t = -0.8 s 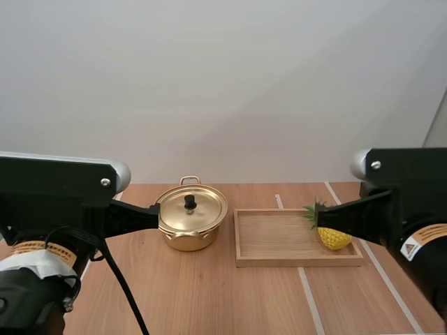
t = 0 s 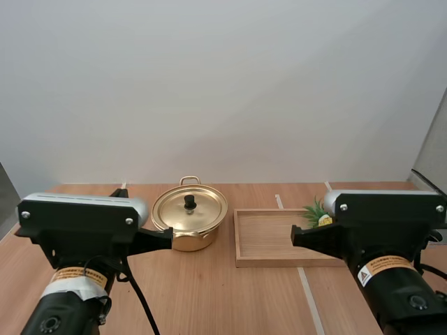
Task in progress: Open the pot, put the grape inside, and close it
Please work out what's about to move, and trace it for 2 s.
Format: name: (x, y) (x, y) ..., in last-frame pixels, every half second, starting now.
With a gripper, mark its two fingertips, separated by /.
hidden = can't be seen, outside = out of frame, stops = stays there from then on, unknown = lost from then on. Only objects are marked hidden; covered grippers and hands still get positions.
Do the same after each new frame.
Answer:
robot's left gripper: (114, 182)/(114, 182) (126, 217)/(126, 217) (122, 238)/(122, 238) stops
robot's right gripper: (344, 195)/(344, 195) (328, 240)/(328, 240) (325, 250)/(325, 250) stops

